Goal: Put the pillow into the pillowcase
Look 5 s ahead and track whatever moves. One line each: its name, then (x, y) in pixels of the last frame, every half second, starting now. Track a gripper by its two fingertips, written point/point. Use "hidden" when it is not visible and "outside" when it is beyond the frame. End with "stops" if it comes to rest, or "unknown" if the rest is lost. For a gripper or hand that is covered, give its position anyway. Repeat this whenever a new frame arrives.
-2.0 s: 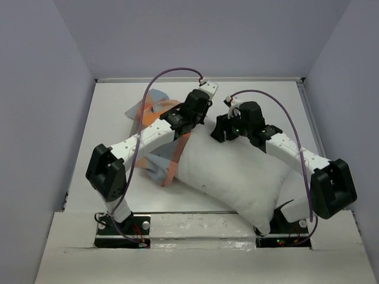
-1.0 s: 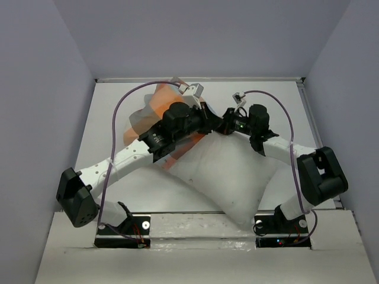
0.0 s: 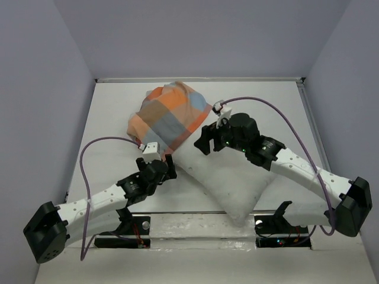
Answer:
white pillow: (207, 154) (207, 154) (212, 147) (218, 142) (211, 145) (208, 148) (207, 151) (207, 151) (207, 151) (206, 155) (211, 152)
orange and blue checked pillowcase: (169, 118) (169, 116) (174, 107) (183, 101) (168, 118) (161, 133) (159, 144) (158, 144) (158, 144) (157, 146) (163, 135)
robot's left gripper: (154, 167)/(173, 165) (161, 153)/(161, 153) (188, 130)/(188, 130) (208, 118)/(208, 118) (205, 144)/(205, 144) (203, 166)/(216, 171) (181, 119)/(201, 124) (188, 118)/(205, 124) (187, 111)/(194, 113) (197, 102)/(197, 102) (211, 109)/(211, 109)
robot's right gripper: (195, 142)/(208, 134) (182, 156)/(198, 143) (204, 127)/(204, 127) (198, 121)/(198, 121) (218, 115)/(218, 115) (195, 137)/(195, 137) (201, 148)/(213, 143) (226, 123)/(233, 122) (225, 117)/(237, 115) (208, 123)/(213, 119) (211, 123)/(211, 123)

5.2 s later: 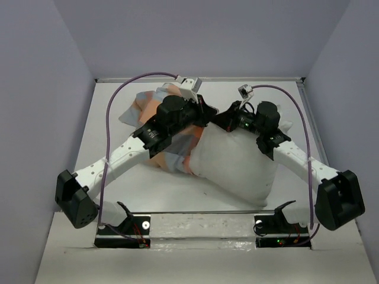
white pillow: (214, 148) (209, 144) (209, 145) (209, 142) (210, 137) (210, 133) (210, 133) (210, 133) (205, 131) (189, 140) (165, 160)
orange and blue checked pillowcase: (166, 127) (165, 133) (165, 138) (167, 132) (169, 121) (171, 112) (171, 111) (171, 110) (158, 115) (142, 137) (121, 166)
robot's left gripper: (217, 111)/(217, 111) (225, 123)/(225, 123) (228, 124)/(228, 124) (218, 108)/(218, 108) (216, 126)/(227, 128) (178, 146)/(197, 149) (175, 157)/(192, 160) (184, 148)/(184, 148) (216, 116)/(216, 116) (206, 142)/(206, 142) (180, 134)/(180, 134)
robot's right gripper: (210, 117)/(210, 117) (206, 114)/(206, 114) (204, 121)/(204, 121) (199, 118)/(199, 118) (219, 106)/(220, 108) (219, 107)/(233, 108) (199, 154)/(215, 146) (207, 145)/(207, 145) (212, 116)/(212, 116) (223, 113)/(223, 113) (179, 143)/(179, 143)

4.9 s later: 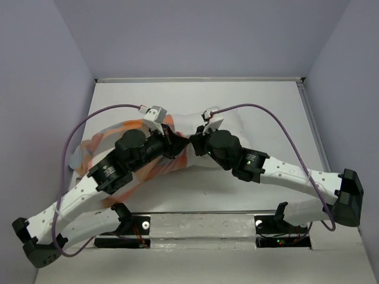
white pillow: (175, 148) (184, 150) (207, 137) (217, 126) (214, 128) (212, 130) (210, 131) (214, 132) (210, 136) (188, 150) (188, 150)
orange and blue checked pillowcase: (129, 157) (134, 144) (151, 118) (174, 96) (175, 98) (173, 107) (172, 115) (171, 122) (165, 131) (146, 147) (146, 147)
robot's left gripper: (189, 139)/(189, 139) (196, 97)/(203, 99) (209, 107)/(230, 115) (183, 116)/(204, 122) (181, 117)/(198, 123) (193, 118)/(193, 118) (228, 105)/(228, 105) (215, 135)/(215, 135) (213, 151)/(213, 151) (194, 124)/(212, 132) (198, 127)/(216, 135)
robot's right gripper: (187, 137)/(187, 137) (200, 129)/(200, 129) (228, 111)/(232, 114) (220, 110)/(233, 110) (209, 140)/(225, 135) (211, 137)/(212, 136) (218, 112)/(218, 112) (215, 122)/(215, 122) (199, 126)/(199, 126) (205, 150)/(213, 149) (230, 144)/(230, 144)

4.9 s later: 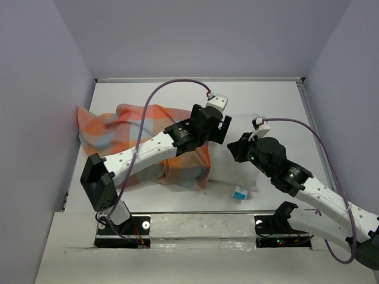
white pillow: (188, 150) (188, 150) (188, 150) (196, 155) (206, 162) (210, 161) (209, 162) (205, 156) (199, 135) (203, 136) (207, 136)
orange and blue checked pillowcase: (146, 147) (146, 147) (146, 147) (151, 143) (160, 137) (168, 133) (170, 132) (169, 128) (170, 113) (179, 111) (184, 109)
robot's left gripper: (201, 123)/(220, 131) (195, 118)/(202, 121) (199, 115)/(199, 115) (212, 107)/(212, 107) (221, 111)/(221, 111) (218, 110)/(218, 110) (222, 111)/(222, 111) (227, 115)/(227, 115) (225, 126)/(225, 126) (217, 111)/(235, 115) (181, 146)/(199, 152)
robot's right gripper: (228, 144)/(228, 144) (230, 144)/(232, 144) (212, 125)/(226, 118) (204, 143)/(204, 143) (211, 133)/(218, 125) (229, 143)/(242, 140) (217, 149)/(217, 149) (205, 127)/(205, 127) (204, 118)/(204, 118) (217, 125)/(231, 127) (209, 164)/(226, 157)

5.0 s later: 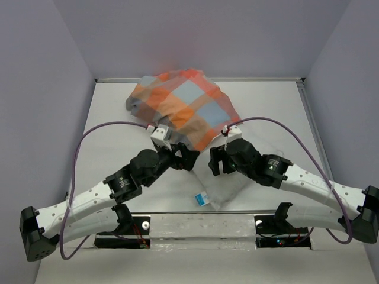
white pillow: (207, 136) (207, 136) (207, 136) (207, 128) (200, 117) (143, 161) (160, 157) (191, 127) (185, 123) stops
orange and blue checked pillowcase: (184, 109) (184, 109) (184, 109) (182, 105) (164, 108) (104, 156) (126, 151) (156, 105) (163, 92) stops
robot's left gripper: (181, 146)/(199, 152) (172, 158)/(190, 163) (187, 153)/(188, 153) (193, 141)/(193, 141) (205, 132)/(205, 132) (174, 125)/(174, 125) (212, 99)/(232, 104) (198, 105)/(221, 113) (160, 137)/(181, 140) (145, 129)/(166, 127) (155, 116)/(155, 116)
robot's right gripper: (209, 164)/(226, 157) (208, 164)/(227, 157) (209, 159)/(225, 154) (216, 142)/(216, 142) (209, 109)/(209, 109) (168, 149)/(168, 149) (204, 143)/(204, 143) (230, 111)/(237, 116) (237, 101)/(251, 104) (190, 146)/(204, 140) (190, 148)/(205, 141)

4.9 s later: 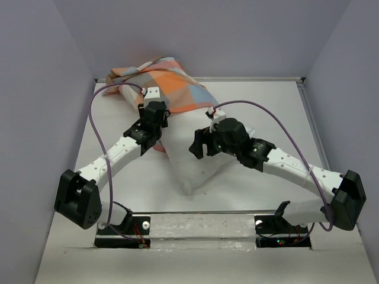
white pillow: (185, 123) (187, 124) (191, 130) (194, 139) (200, 141) (191, 143) (185, 145) (185, 145) (185, 145) (180, 142) (182, 138)
orange and blue checked pillowcase: (163, 92) (165, 94) (157, 105) (153, 127) (159, 127) (159, 129) (159, 130) (159, 130) (158, 130) (153, 128) (163, 117)
robot's left gripper: (149, 117)/(160, 116) (168, 115)/(168, 115) (186, 120)/(186, 120) (218, 125)/(218, 125) (224, 143)/(224, 143) (199, 156)/(199, 156) (183, 140)/(203, 146) (202, 134)/(218, 146) (202, 125)/(207, 129) (215, 120)/(215, 120) (226, 114)/(226, 114)
robot's right gripper: (189, 148)/(204, 141) (175, 137)/(193, 129) (199, 130)/(199, 130) (196, 120)/(196, 120) (210, 122)/(210, 122) (193, 133)/(205, 134) (232, 142)/(241, 142) (246, 145)/(247, 145) (233, 153)/(246, 152) (216, 154)/(231, 151) (208, 136)/(208, 136)

